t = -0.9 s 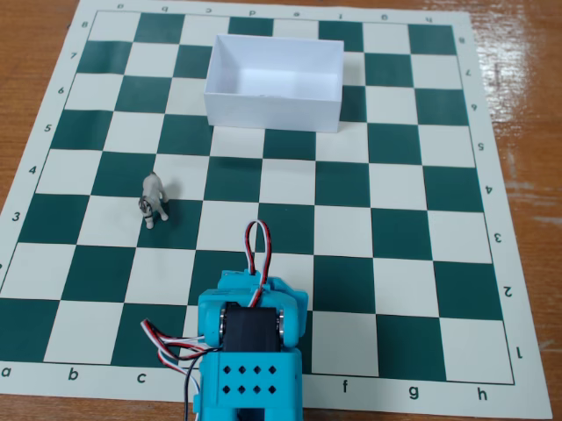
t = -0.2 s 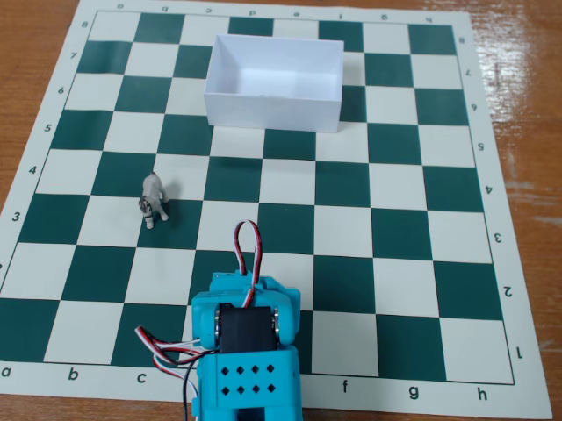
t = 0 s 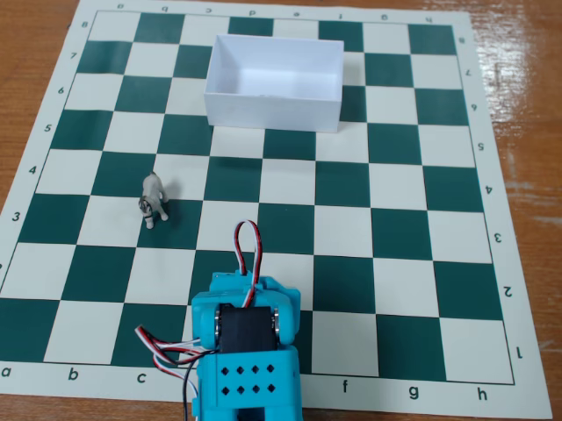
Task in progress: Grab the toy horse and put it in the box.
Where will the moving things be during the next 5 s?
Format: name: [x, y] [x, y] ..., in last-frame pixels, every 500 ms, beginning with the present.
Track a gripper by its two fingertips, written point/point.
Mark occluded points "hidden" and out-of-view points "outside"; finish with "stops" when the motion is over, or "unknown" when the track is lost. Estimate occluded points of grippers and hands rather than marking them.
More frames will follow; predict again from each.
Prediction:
gripper: outside outside outside [210, 314]/[220, 369] [196, 291]/[204, 339] [199, 285]/[204, 325] [202, 252]/[202, 255] [248, 110]/[248, 114] [284, 19]/[284, 24] [285, 83]/[285, 86] [291, 86]/[288, 112]

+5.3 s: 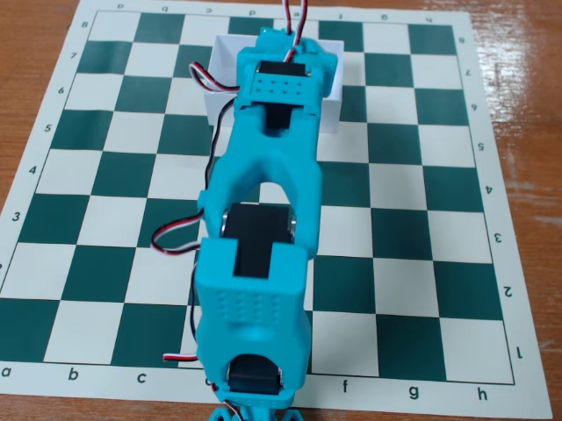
gripper: [293, 131]/[293, 133] [257, 335]/[257, 335] outside outside outside stops

